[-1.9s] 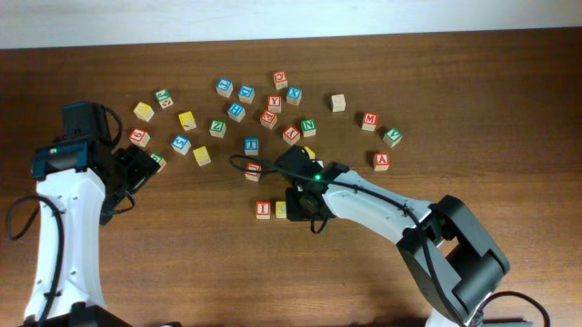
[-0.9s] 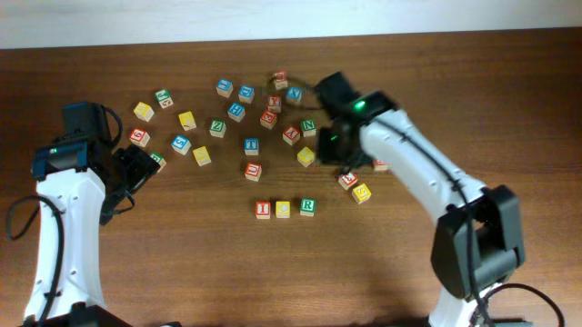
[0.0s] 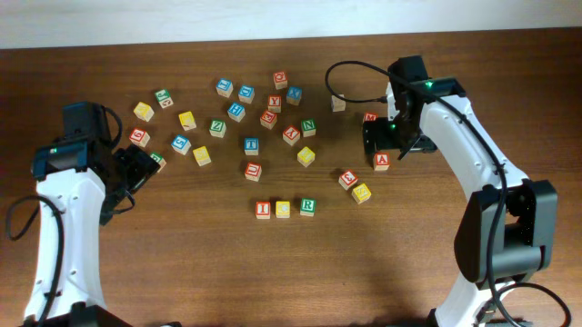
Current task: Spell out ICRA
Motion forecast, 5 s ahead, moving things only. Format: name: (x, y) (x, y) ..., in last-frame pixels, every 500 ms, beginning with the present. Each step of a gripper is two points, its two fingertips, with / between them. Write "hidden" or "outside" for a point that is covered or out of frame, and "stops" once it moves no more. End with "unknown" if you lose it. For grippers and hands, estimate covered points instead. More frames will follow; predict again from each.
red letter A block: (381, 162) (381, 162) (381, 162) (381, 162) (381, 162) (371, 174) (345, 205) hidden hidden hidden hidden
robot's right gripper: (368, 149)/(409, 148) (365, 158)/(403, 157) (362, 156)/(398, 158) (367, 159)/(388, 161) (372, 162)/(385, 163) (375, 164)/(384, 164) (339, 204)/(348, 203) (324, 206)/(333, 207) (313, 207)/(322, 207) (317, 206)/(333, 206) (318, 207)/(329, 206)

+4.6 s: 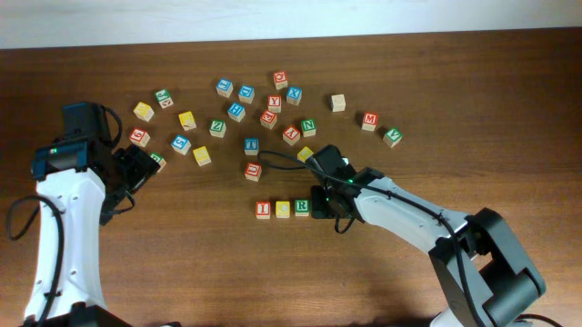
robot's left gripper: (113, 209)/(148, 173) (113, 209)/(148, 173) (113, 209)/(148, 173) (113, 209)/(148, 173) (113, 209)/(148, 173) (113, 203)/(147, 167) (164, 164)/(203, 147) (193, 179)/(239, 180) (216, 194)/(220, 194) (234, 202)/(234, 202) (229, 202)/(229, 202)
robot's right gripper: (317, 206)/(333, 206) (318, 207)/(329, 206) (313, 208)/(330, 205) (311, 199)/(330, 197) (396, 170)/(445, 183) (410, 175)/(460, 190) (402, 172)/(449, 186) (395, 172)/(440, 186) (407, 176)/(407, 176) (370, 180)/(370, 180) (371, 183)/(371, 183)

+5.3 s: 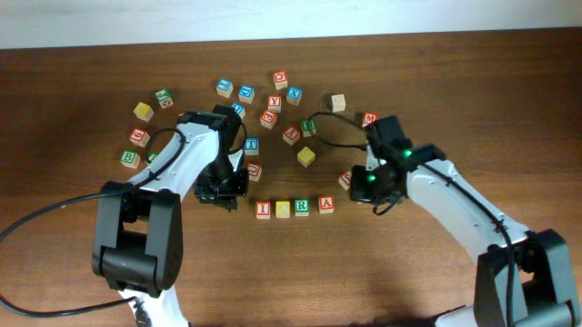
red letter A block: (326, 204) (326, 204) (324, 205) (319, 206) stops
robot's left gripper: (233, 209)/(233, 209) (247, 210)/(247, 210) (254, 219)/(254, 219) (262, 217)/(262, 217) (264, 216)/(264, 216) (264, 215)/(264, 215) (250, 218)/(250, 218) (261, 225)/(261, 225) (275, 227)/(275, 227) (274, 223)/(274, 223) (273, 221)/(273, 221)
robot's right gripper: (359, 194)/(359, 194) (343, 202)/(343, 202) (332, 204)/(332, 204) (326, 204)/(327, 204) (322, 206)/(322, 206) (322, 206)/(323, 206) (324, 210)/(324, 210) (340, 193)/(340, 193) (382, 180)/(382, 180) stops

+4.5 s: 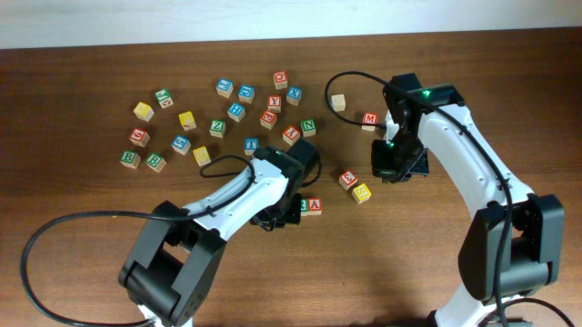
robot's left gripper: (274, 223)/(274, 223) (273, 221)/(273, 221) (269, 217)/(269, 217) (251, 185)/(251, 185) (262, 193)/(262, 193) (261, 199)/(261, 199) (254, 211)/(254, 211) (257, 208)/(257, 208) (258, 207)/(258, 207) (255, 203)/(255, 203) (266, 192)/(266, 192)
robot's right gripper: (384, 180)/(384, 180) (384, 181)/(384, 181) (384, 181)/(384, 181) (383, 181)/(383, 181) (382, 181)/(382, 181) (381, 179)/(382, 179) (351, 194)/(351, 194) (334, 203)/(334, 203) (318, 205)/(318, 205) stops

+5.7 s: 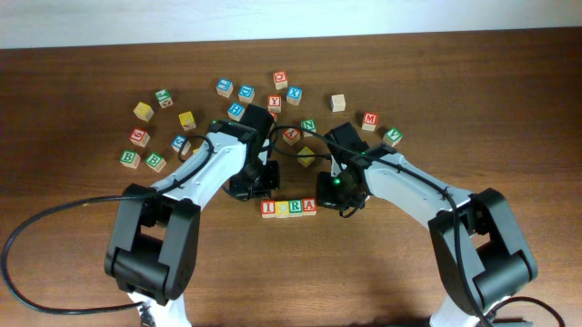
robot's left gripper: (267, 196)/(267, 196) (266, 199)/(266, 199) (266, 197)/(266, 197) (245, 216)/(245, 216) (259, 209)/(259, 209) (261, 209)/(261, 209) (260, 208)/(260, 208) (242, 208)/(242, 208) (180, 175)/(228, 167) stops
robot's right gripper: (323, 204)/(323, 204) (323, 204)/(323, 204) (323, 204)/(323, 204) (323, 205)/(324, 205) (323, 206)/(323, 206) (320, 206)/(320, 206) (320, 208)/(320, 208) (331, 194)/(331, 194) (378, 223)/(429, 224) (372, 226)/(423, 227) (351, 194)/(400, 195)

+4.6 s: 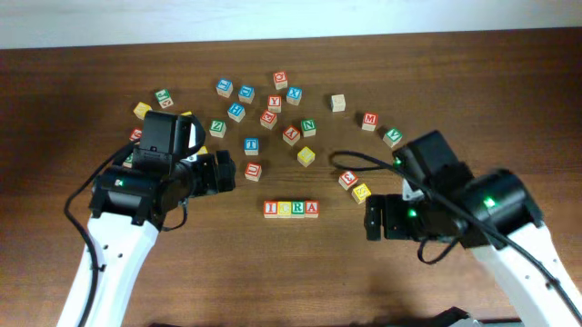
robot's left gripper: (180, 175)/(228, 167) (180, 175)/(228, 167) (180, 176)/(228, 168) (180, 176)/(228, 168) (180, 176)/(228, 168) (180, 176)/(228, 168) (180, 176)/(228, 168) (180, 176)/(228, 168) (173, 177)/(222, 168) (148, 209)/(197, 203) (139, 231)/(190, 225)
robot's right gripper: (367, 223)/(418, 225) (356, 190)/(404, 188) (404, 192)/(448, 197) (400, 197)/(442, 193) (400, 195)/(443, 187) (403, 198)/(449, 194) (411, 197)/(459, 194) stops

